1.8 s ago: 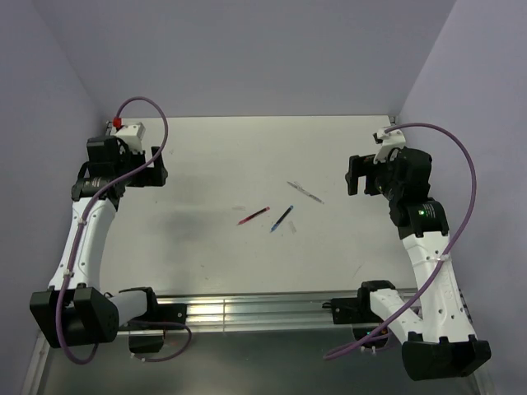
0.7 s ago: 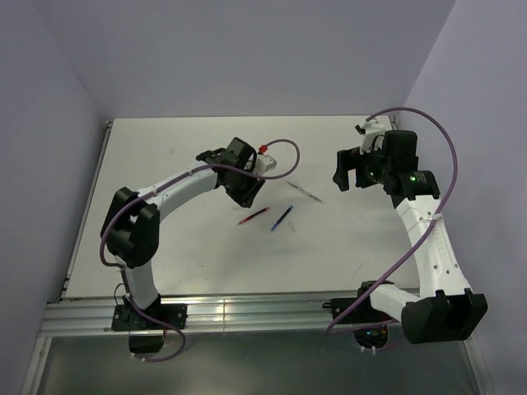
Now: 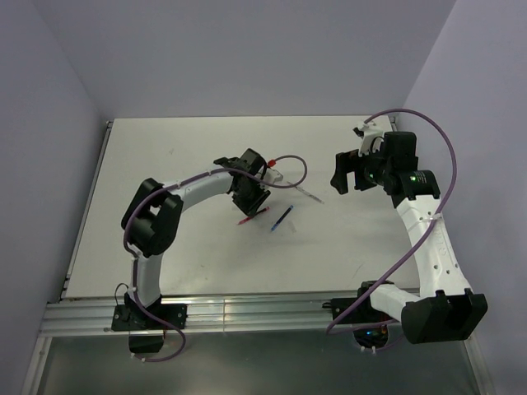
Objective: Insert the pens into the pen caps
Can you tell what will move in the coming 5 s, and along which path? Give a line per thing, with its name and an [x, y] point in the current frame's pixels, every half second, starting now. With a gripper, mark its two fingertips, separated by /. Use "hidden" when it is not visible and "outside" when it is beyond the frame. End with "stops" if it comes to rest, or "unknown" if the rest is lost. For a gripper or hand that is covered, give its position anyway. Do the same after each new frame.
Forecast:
red pen: [254, 216] [254, 216] [255, 218] hidden [249, 210] [252, 211] [255, 211] [255, 211] [254, 211] [278, 182] [311, 162]
robot's left gripper: [248, 212]/[253, 217] [248, 216]/[250, 219] [254, 221]/[255, 223] [243, 193]/[244, 195] [238, 206]/[238, 208] [248, 210]/[248, 211] [250, 207]/[250, 208] [250, 207]/[250, 208] [250, 205]/[249, 209] [231, 167]/[235, 185] [225, 172]/[230, 183]
robot's right gripper: [332, 182]/[358, 174] [332, 180]/[358, 172] [333, 180]/[359, 172] [329, 165]/[354, 156] [300, 180]/[314, 173] [269, 216]/[276, 209] [262, 226]/[265, 221] [263, 226]/[265, 223] [264, 226]/[265, 226] [282, 201]/[282, 200] [328, 168]/[329, 168]

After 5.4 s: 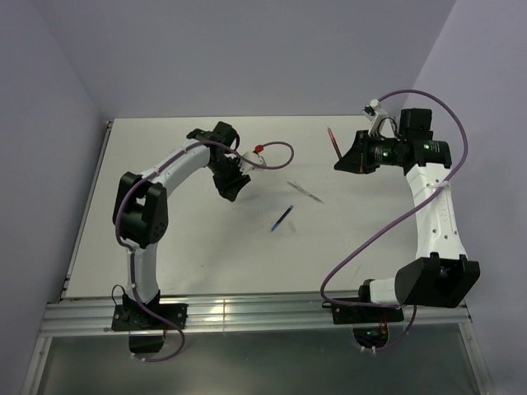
red pen: [336, 147] [336, 147] [336, 147] [336, 147] [325, 159] [297, 181] [271, 198] [262, 206] [264, 208] stops
clear pen cap: [239, 208] [239, 208] [239, 208] hidden hidden hidden [234, 189] [236, 190] [235, 191] stops
robot's left gripper: [231, 192]/[235, 201] [238, 199]/[240, 209] [239, 204]/[240, 211] [236, 213]/[236, 215] [232, 201]/[233, 203] [227, 186]/[227, 189] [235, 189]/[235, 191] [236, 189]/[236, 191] [235, 190]/[235, 192] stops
robot's right gripper: [336, 166]/[337, 166] [336, 166]/[337, 166] [336, 166]/[338, 166] [336, 168]/[338, 167] [333, 173]/[334, 172] [297, 202]/[298, 201] [276, 217]/[277, 216] [272, 221]/[273, 220] stops

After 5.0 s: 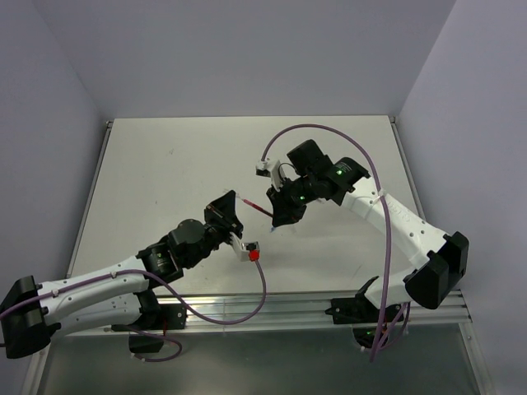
red pen: [263, 211] [262, 211] [260, 212] [258, 212] [254, 206] [253, 181] [266, 144] [271, 126] [264, 129] [259, 136] [258, 141]
clear pen cap: [234, 194] [235, 196] [237, 200] [237, 201] [232, 194] [233, 164] [250, 121] [258, 98] [250, 98] [245, 105] [244, 110]
robot's left gripper: [234, 193]/[234, 195] [235, 196]/[235, 198] [238, 200]/[238, 202] [239, 202]/[238, 204] [240, 198]/[239, 204] [242, 188]/[239, 199] [225, 151]/[236, 173] [214, 134]/[241, 148] [248, 130]/[259, 137] [252, 126]/[257, 131] [255, 128]/[255, 128]
robot's right gripper: [274, 224]/[275, 222] [273, 224]/[274, 223] [271, 226]/[272, 224] [269, 227]/[270, 225] [262, 220]/[263, 218] [258, 202]/[259, 201] [272, 155]/[273, 154] [273, 142]/[273, 141] [261, 150]/[261, 149] [257, 162]/[257, 161] [256, 163]/[256, 162]

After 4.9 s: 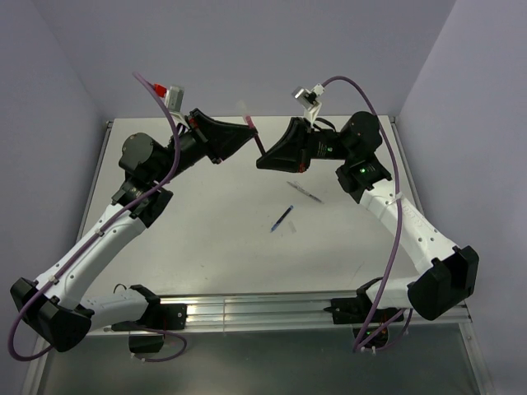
red pen: [258, 141] [258, 141] [258, 141] [258, 146] [260, 160] [260, 159] [261, 156] [261, 158] [262, 166] [259, 171] [258, 170]
clear pen cap: [244, 110] [244, 110] [244, 111] [248, 116] [254, 130] [254, 129] [254, 126] [254, 127] [253, 138] [249, 144] [248, 143]
robot's left gripper: [255, 128]/[255, 128] [254, 128]/[255, 129] [256, 128]/[258, 129] [258, 134]/[258, 134] [262, 150]/[262, 150] [262, 147]/[263, 148] [262, 145]/[262, 146] [246, 144]/[255, 150] [238, 132]/[241, 139] [244, 129]/[245, 135] [250, 134]/[250, 137]
robot's right gripper: [256, 163]/[256, 162] [256, 163]/[256, 162] [256, 163]/[256, 163] [257, 171]/[255, 162] [260, 186]/[262, 179] [258, 185]/[259, 179] [257, 179]/[257, 178] [258, 179]/[258, 178] [260, 189]/[261, 187] [258, 194]/[258, 193] [257, 195]/[257, 193]

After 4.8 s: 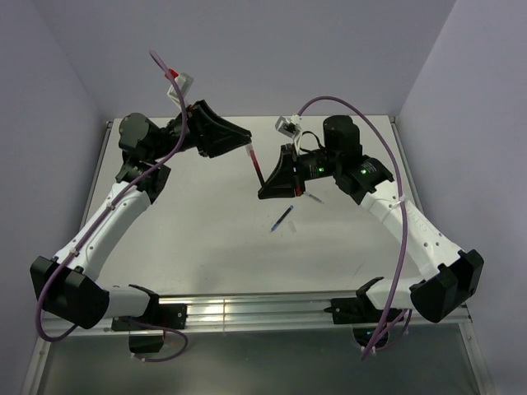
red pen: [259, 171] [256, 168] [250, 162] [254, 173] [257, 174] [258, 174] [257, 173] [256, 168] [254, 163] [246, 164] [237, 165]
clear pen cap: [249, 144] [246, 142] [240, 137] [241, 147] [244, 148] [245, 149] [245, 147] [245, 142] [244, 137] [239, 139] [234, 141]
robot's left gripper: [250, 133]/[250, 138] [249, 133]/[249, 133] [242, 128]/[242, 128] [245, 141]/[245, 141] [247, 141]/[247, 141] [248, 141]/[248, 141] [247, 141]/[247, 141] [247, 134]/[247, 134] [246, 127]/[246, 127] [246, 122]/[246, 122] [241, 121]/[241, 121]
robot's right gripper: [258, 195]/[258, 193] [256, 190]/[257, 188] [251, 184]/[252, 183] [255, 195]/[256, 194] [258, 195]/[259, 194] [259, 195]/[260, 194] [258, 194]/[259, 193] [257, 190]/[258, 189] [253, 184]/[254, 183] [251, 180]/[252, 178] [249, 187]/[258, 171]

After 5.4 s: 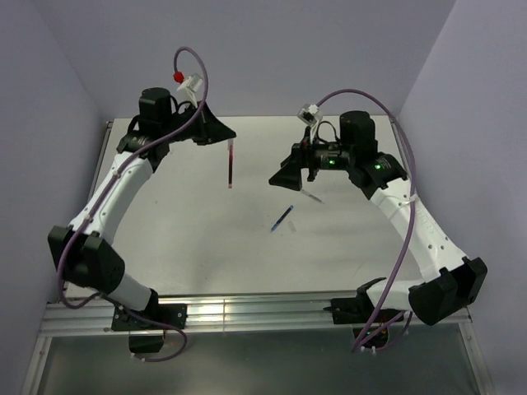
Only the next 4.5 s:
red pen: [231, 166] [213, 189] [202, 203] [199, 202] stops
clear pen cap: [231, 143] [214, 170] [202, 186] [200, 185] stops
robot's left gripper: [234, 134]/[234, 134] [210, 174]/[211, 174] [200, 181]/[201, 180] [197, 180]/[201, 180] [195, 178]/[204, 177] [239, 147]/[249, 150] [282, 209]/[289, 214] [277, 217]/[283, 221] [275, 219]/[277, 220] [252, 206]/[252, 206]
robot's right gripper: [269, 180]/[280, 165] [283, 176]/[297, 162] [284, 180]/[297, 166] [284, 180]/[297, 166] [284, 179]/[297, 165] [304, 171]/[320, 160] [338, 179]/[359, 173] [339, 182]/[360, 175] [340, 182]/[361, 175] [341, 174]/[362, 167]

